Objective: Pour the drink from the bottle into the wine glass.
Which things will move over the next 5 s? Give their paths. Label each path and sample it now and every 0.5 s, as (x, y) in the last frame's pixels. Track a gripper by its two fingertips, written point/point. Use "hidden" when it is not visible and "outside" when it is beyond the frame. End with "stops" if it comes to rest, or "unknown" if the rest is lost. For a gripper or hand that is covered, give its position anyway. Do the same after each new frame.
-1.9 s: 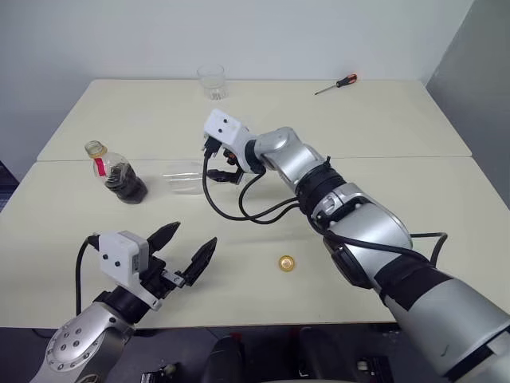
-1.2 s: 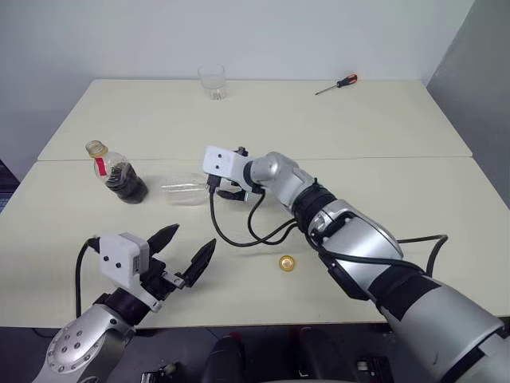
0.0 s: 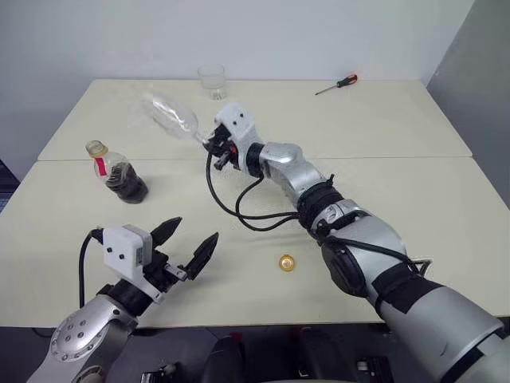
clear wine glass: (182, 124) (220, 132) (232, 142) (237, 152) (245, 163) (253, 175) (278, 194) (285, 195) (284, 195) (274, 189) (247, 165)
plastic drink bottle with red label: (119, 175) (119, 175) (119, 175) (122, 174) (128, 172) (134, 170) (129, 172) stops
left gripper: (182, 217)/(218, 232) (179, 215)/(216, 230) (177, 215)/(213, 230) (176, 215)/(212, 230) (175, 215)/(211, 230) (174, 215)/(210, 229) (181, 213)/(217, 228) (187, 214)/(222, 230) (206, 228)/(237, 249) (208, 232)/(238, 255) (204, 233)/(235, 254)
right gripper: (204, 145)/(208, 141) (231, 153)/(237, 150) (240, 162)/(246, 159) (247, 169)/(252, 165) (257, 177)/(261, 172) (268, 185)/(271, 180) (296, 199)/(298, 191) (306, 211)/(309, 188) (298, 209)/(301, 184) (280, 205)/(284, 183) (250, 184)/(258, 168)

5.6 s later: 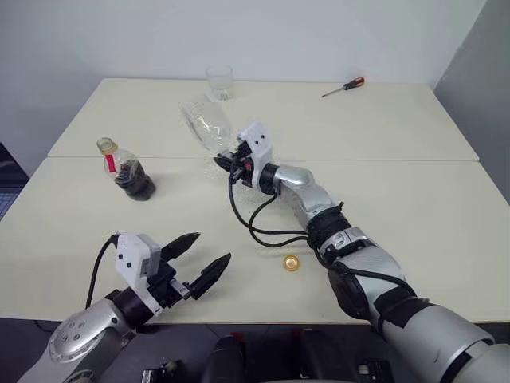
clear wine glass: (214, 136) (246, 132) (241, 156) (248, 162) (258, 169) (259, 171) (260, 173) (265, 172) stops
left gripper: (200, 233)/(231, 253) (199, 231)/(231, 251) (198, 230)/(230, 249) (199, 226)/(231, 245) (199, 223)/(231, 243) (199, 221)/(231, 241) (198, 220)/(230, 240) (191, 220)/(223, 237) (165, 216)/(200, 226) (108, 208)/(149, 207) (94, 191)/(135, 190)
right gripper: (214, 159)/(226, 151) (240, 152)/(253, 148) (240, 172)/(253, 168) (244, 178)/(258, 173) (250, 185)/(264, 180) (248, 197)/(264, 186) (249, 209)/(267, 193) (266, 211)/(282, 194) (283, 215)/(298, 193) (292, 232)/(304, 199) (292, 240)/(303, 206)

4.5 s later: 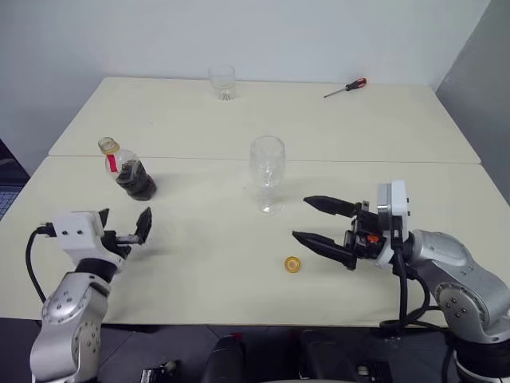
plastic drink bottle with red label: (129, 172) (129, 172) (129, 171) (129, 170) (128, 169) (140, 156) (196, 112) (228, 114) (229, 113) (230, 111) (232, 106)
left gripper: (108, 208)/(149, 207) (94, 191)/(135, 190) (107, 174)/(147, 177) (115, 161)/(153, 165) (117, 156)/(152, 160) (128, 144)/(156, 149) (187, 102)/(212, 114) (222, 102)/(237, 124) (226, 99)/(235, 122) (230, 96)/(232, 120) (235, 93)/(229, 115)
right gripper: (292, 232)/(304, 199) (292, 240)/(303, 206) (290, 241)/(301, 207) (287, 236)/(300, 204) (287, 235)/(300, 203) (284, 220)/(299, 190) (279, 170)/(297, 147) (280, 153)/(300, 133) stops

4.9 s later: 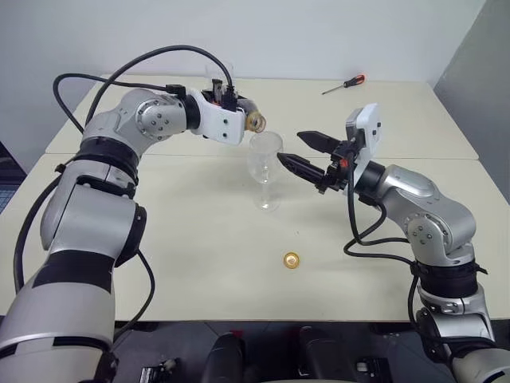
plastic drink bottle with red label: (231, 108) (234, 100) (236, 95) (237, 92) (238, 89) (238, 87) (239, 94) (224, 88) (171, 67) (140, 99) (133, 134)
left gripper: (233, 94)/(229, 117) (239, 86)/(228, 108) (243, 81)/(229, 103) (244, 77)/(230, 100) (245, 75)/(231, 97) (245, 73)/(231, 95) (242, 79)/(236, 102) (219, 72)/(226, 94) (161, 57)/(186, 65) (128, 90)/(155, 93) (119, 123)/(146, 125)
right gripper: (277, 154)/(297, 134) (277, 154)/(297, 134) (277, 154)/(296, 134) (277, 154)/(296, 134) (277, 155)/(296, 135) (277, 156)/(296, 136) (277, 157)/(296, 138) (279, 162)/(297, 142) (281, 182)/(299, 157) (281, 206)/(296, 178) (279, 226)/(294, 196)

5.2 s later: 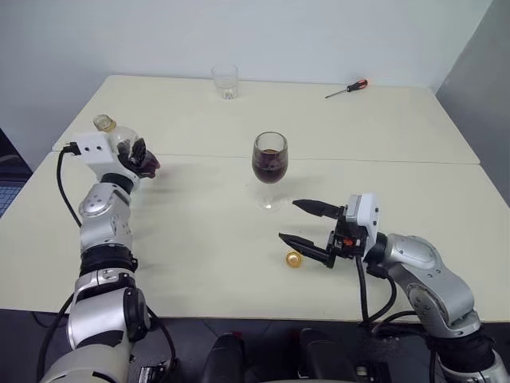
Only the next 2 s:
plastic drink bottle with red label: (130, 148) (137, 163) stops
left gripper: (116, 136)/(143, 138) (120, 152)/(150, 154) (118, 153)/(154, 155) (115, 164)/(154, 166) (118, 192)/(155, 193)
right gripper: (279, 234)/(292, 203) (279, 228)/(294, 198) (280, 226)/(294, 196) (286, 226)/(301, 196) (310, 215)/(330, 192)

